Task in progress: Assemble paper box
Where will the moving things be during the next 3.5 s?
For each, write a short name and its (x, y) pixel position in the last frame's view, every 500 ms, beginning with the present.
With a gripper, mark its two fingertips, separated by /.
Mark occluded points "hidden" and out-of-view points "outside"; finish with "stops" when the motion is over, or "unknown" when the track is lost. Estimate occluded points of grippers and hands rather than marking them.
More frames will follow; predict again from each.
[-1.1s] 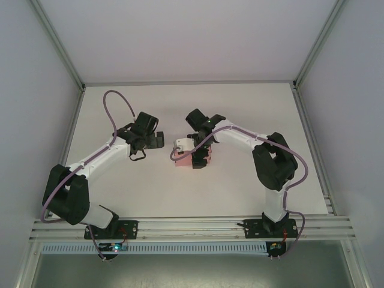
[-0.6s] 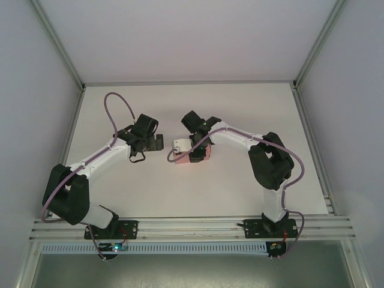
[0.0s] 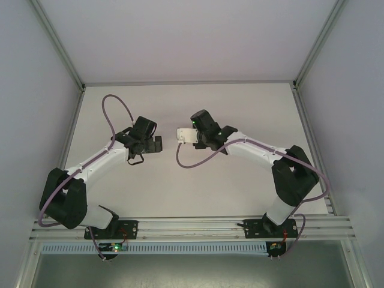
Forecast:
robot's left gripper: (135, 144)/(157, 143) (134, 146)/(156, 145) (135, 147)/(156, 145) (134, 144)/(155, 142) (126, 134)/(149, 131) (107, 137)/(128, 133) (111, 140)/(131, 138) (115, 135)/(135, 134)
robot's right gripper: (194, 136)/(194, 127) (196, 136)/(196, 128) (198, 150)/(198, 135) (198, 154)/(201, 132) (228, 117)/(252, 110) (248, 131)/(270, 131) (247, 135)/(268, 133) (251, 128)/(272, 129)

